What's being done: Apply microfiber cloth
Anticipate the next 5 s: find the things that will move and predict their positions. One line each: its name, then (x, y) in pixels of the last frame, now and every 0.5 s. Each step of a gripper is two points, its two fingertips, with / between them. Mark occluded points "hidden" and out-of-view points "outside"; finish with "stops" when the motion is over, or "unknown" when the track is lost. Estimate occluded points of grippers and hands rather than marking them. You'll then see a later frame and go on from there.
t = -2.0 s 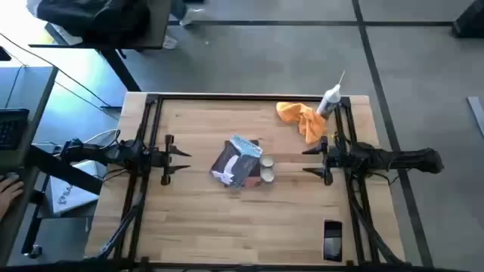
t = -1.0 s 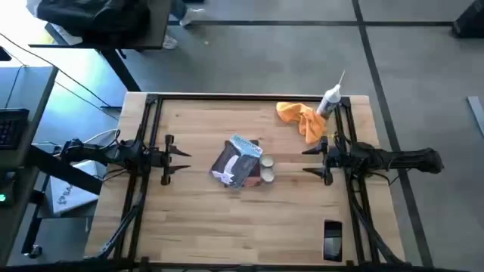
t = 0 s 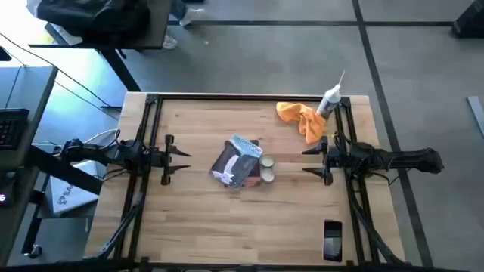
left gripper: (192, 156)/(191, 166) (189, 161)/(186, 169) (189, 163)/(184, 170) (200, 157)/(199, 164) (217, 160)/(216, 169) (233, 146)/(233, 156) (260, 120)/(263, 127) (281, 116)/(285, 124) (288, 121)/(293, 127) (282, 134)/(281, 139) (275, 146)/(269, 152)

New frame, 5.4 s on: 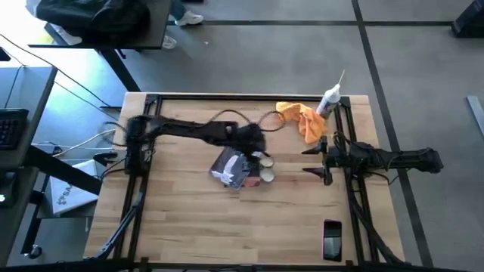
plastic package with blue label: (236, 162) (237, 160) (236, 153) (233, 144) (233, 145) (233, 130) (234, 125) stops
dark red book: (243, 162) (243, 162) (243, 162) (243, 162) (243, 162) (243, 145) (243, 137) (243, 132) stops
left gripper: (270, 156)/(259, 162) (252, 154)/(247, 163) (238, 148)/(237, 158) (234, 151)/(232, 161) (237, 164)/(233, 175) (237, 154)/(234, 165) (236, 151)/(234, 161) (234, 150)/(234, 158) (248, 137)/(248, 146) (265, 122)/(266, 131) (282, 107)/(284, 116)
right gripper: (301, 153)/(302, 169) (302, 147)/(301, 163) (303, 143)/(302, 158) (304, 140)/(302, 154) (308, 132)/(304, 145) (309, 131)/(304, 143) (310, 130)/(304, 142) (310, 129)/(304, 141) (308, 129)/(302, 141) (306, 129)/(300, 141) (304, 129)/(298, 141)

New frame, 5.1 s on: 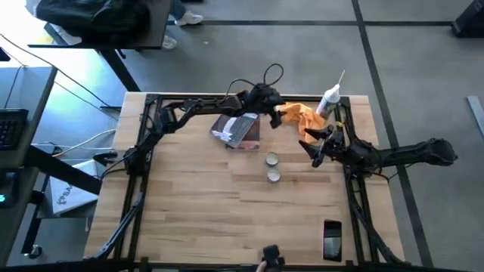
orange microfiber cloth: (303, 120) (303, 120) (304, 120) (300, 124) (294, 130) (288, 137) (259, 130) (243, 133) (240, 139) (240, 144) (238, 146)
left gripper: (286, 104)/(287, 113) (290, 106)/(292, 111) (291, 106)/(293, 108) (287, 110)/(288, 112) (280, 118)/(281, 120) (274, 125)/(274, 128) (243, 116)/(243, 118) (226, 118)/(226, 120) (224, 129)/(224, 131) (221, 137)/(221, 139) (214, 143)/(214, 145)
right gripper: (304, 129)/(298, 141) (303, 130)/(297, 141) (304, 129)/(299, 140) (304, 128)/(298, 140) (302, 129)/(296, 142) (300, 131)/(295, 144) (293, 127)/(286, 139) (306, 116)/(306, 127) (318, 102)/(323, 113) (319, 98)/(330, 107) (321, 96)/(332, 105)

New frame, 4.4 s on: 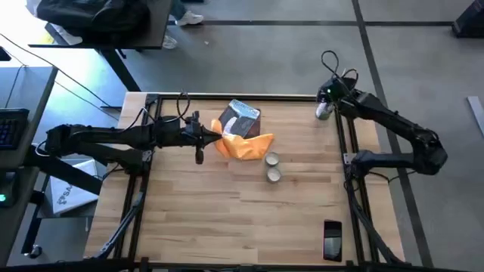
orange microfiber cloth: (240, 144) (239, 146) (236, 149) (234, 151) (235, 153) (236, 153) (237, 153) (231, 157) stops
white spray bottle: (328, 104) (328, 104) (330, 101) (309, 133) (294, 156) (288, 161) (285, 164) stops
left gripper: (222, 135)/(222, 138) (215, 143)/(215, 145) (209, 145)/(209, 147) (206, 147)/(206, 150) (209, 153)/(209, 155) (212, 151)/(212, 153) (216, 147)/(216, 150) (210, 150)/(210, 153) (217, 157)/(216, 161) (226, 176)/(225, 180) (225, 196)/(224, 199)
right gripper: (319, 98)/(329, 108) (321, 97)/(332, 105) (322, 95)/(333, 103) (306, 124)/(310, 136) (293, 144)/(293, 153) (290, 149)/(289, 158) (288, 152)/(288, 161) (289, 145)/(287, 158) (290, 125)/(287, 140) (289, 132)/(288, 147) (287, 143)/(290, 158)

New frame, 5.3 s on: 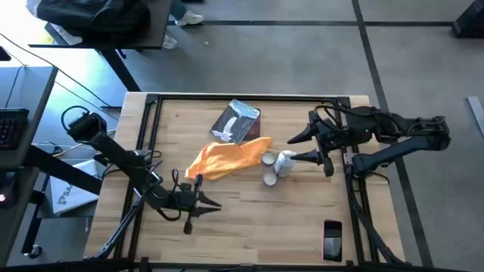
smartphone with pink edge: (333, 240) (333, 240) (333, 240) (333, 240) (333, 240) (332, 240) (326, 237) (297, 226) (289, 224) (285, 223) (273, 219)
left gripper: (222, 206)/(222, 209) (236, 214)/(235, 218) (247, 219)/(247, 223) (251, 218)/(250, 221) (250, 213)/(249, 217) (249, 213)/(249, 217) (249, 213)/(249, 216) (251, 210)/(251, 213) (253, 212)/(253, 215) (257, 210)/(256, 218) (261, 211)/(259, 218)
right gripper: (287, 143)/(290, 158) (287, 143)/(290, 158) (286, 168)/(290, 183) (296, 199)/(303, 212) (311, 225)/(324, 236) (322, 238)/(340, 242) (317, 235)/(334, 239) (290, 222)/(305, 226) (285, 219)/(295, 224) (283, 219)/(290, 224) (274, 218)/(280, 223)

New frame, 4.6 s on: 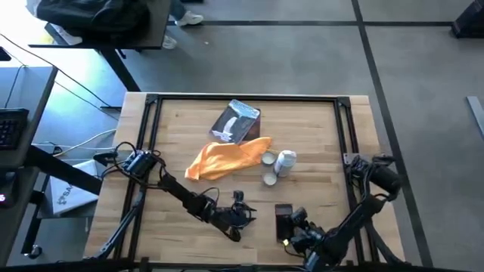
smartphone with pink edge: (284, 223) (271, 218) (268, 216) (265, 215) (264, 214) (263, 214) (264, 217) (267, 222) (263, 219) (259, 214) (253, 199)
left gripper: (257, 210)/(256, 218) (262, 211)/(259, 218) (264, 212)/(261, 220) (265, 214)/(262, 222) (266, 214)/(262, 222) (265, 214)/(259, 222) (259, 213)/(252, 223) (249, 212)/(243, 223) (248, 207)/(243, 217) (242, 199)/(242, 209) (238, 202)/(237, 212)
right gripper: (283, 218)/(289, 224) (272, 218)/(278, 222) (270, 216)/(275, 221) (268, 215)/(272, 220) (265, 213)/(270, 217) (263, 213)/(268, 217) (265, 215)/(270, 219) (270, 219)/(273, 223) (268, 217)/(269, 222) (265, 212)/(265, 216) (253, 198)/(253, 202)

